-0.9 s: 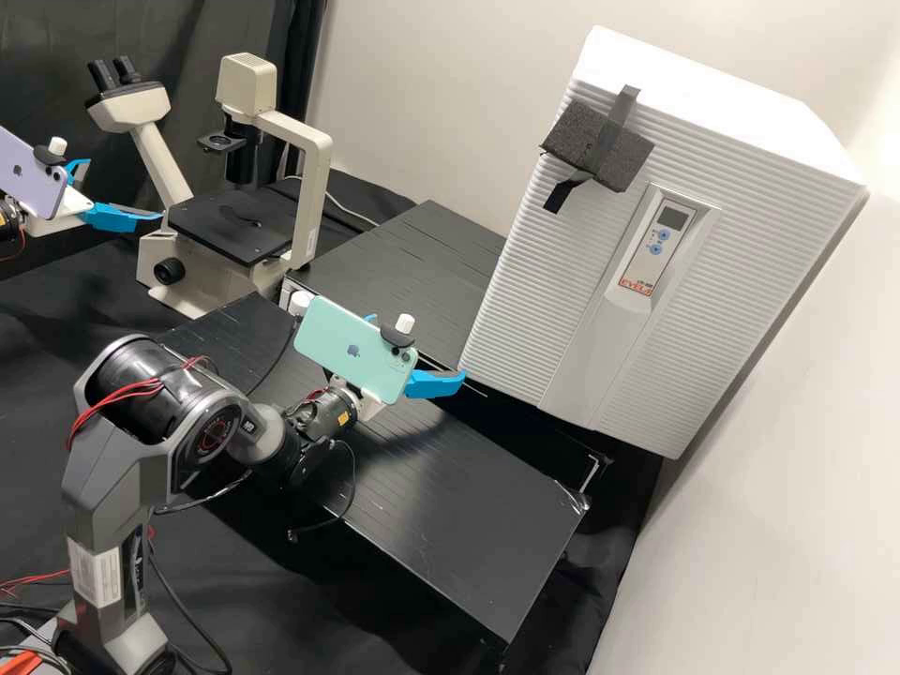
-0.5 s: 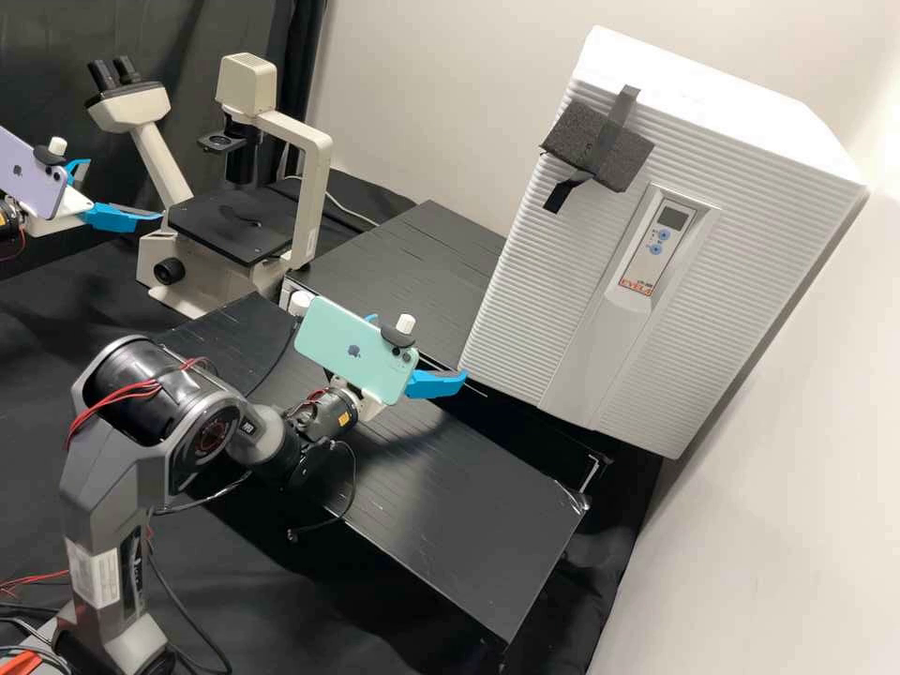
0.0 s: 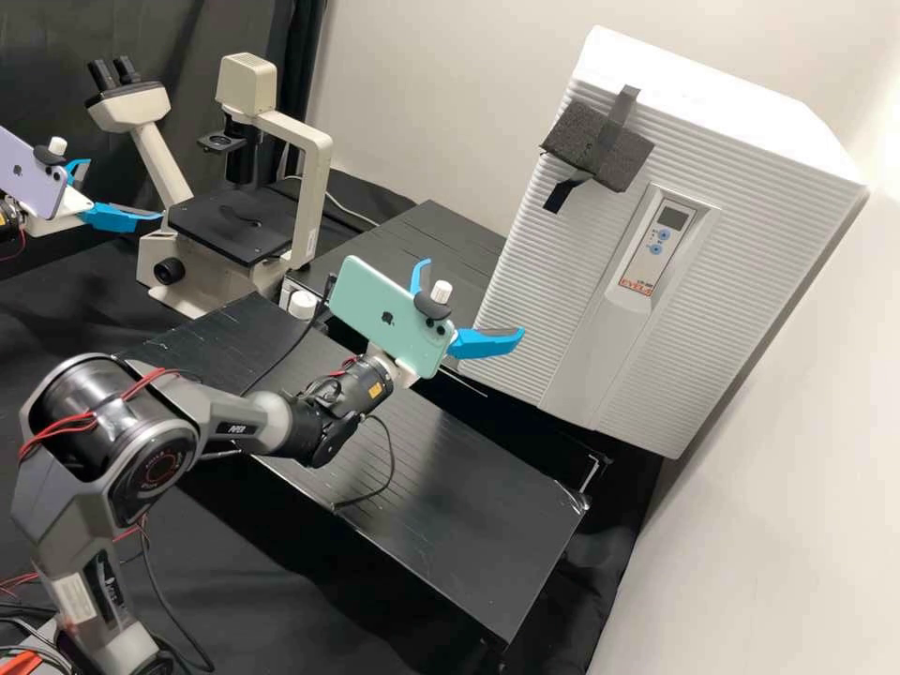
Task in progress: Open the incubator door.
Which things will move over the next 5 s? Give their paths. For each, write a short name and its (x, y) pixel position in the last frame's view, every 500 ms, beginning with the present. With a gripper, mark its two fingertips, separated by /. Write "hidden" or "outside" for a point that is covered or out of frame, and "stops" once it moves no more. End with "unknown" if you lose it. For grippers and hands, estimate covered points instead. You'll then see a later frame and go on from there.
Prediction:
white ribbed incubator door: (645, 271) (645, 271) (645, 271) (645, 271) (645, 271) (645, 271) (645, 271) (645, 271) (645, 275) (645, 278) (652, 297)
robot's right gripper: (520, 338)/(423, 266) (561, 298)/(470, 212) (559, 277)/(471, 198) (559, 281)/(496, 220) (561, 284)/(498, 223) (562, 288)/(499, 227) (560, 292)/(498, 232) (560, 289)/(496, 232) (565, 296)/(498, 238) (560, 327)/(491, 258) (566, 377)/(501, 295)

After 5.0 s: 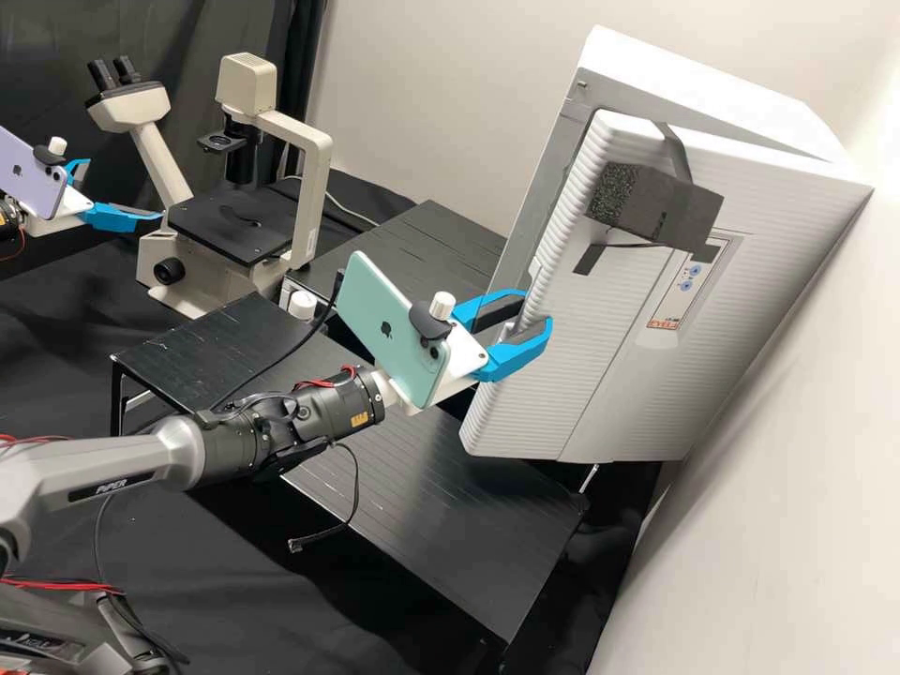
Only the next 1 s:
white ribbed incubator door: (652, 297) (668, 317) (683, 337)
robot's right gripper: (566, 377)/(501, 295) (588, 433)/(522, 318) (584, 530)/(559, 381)

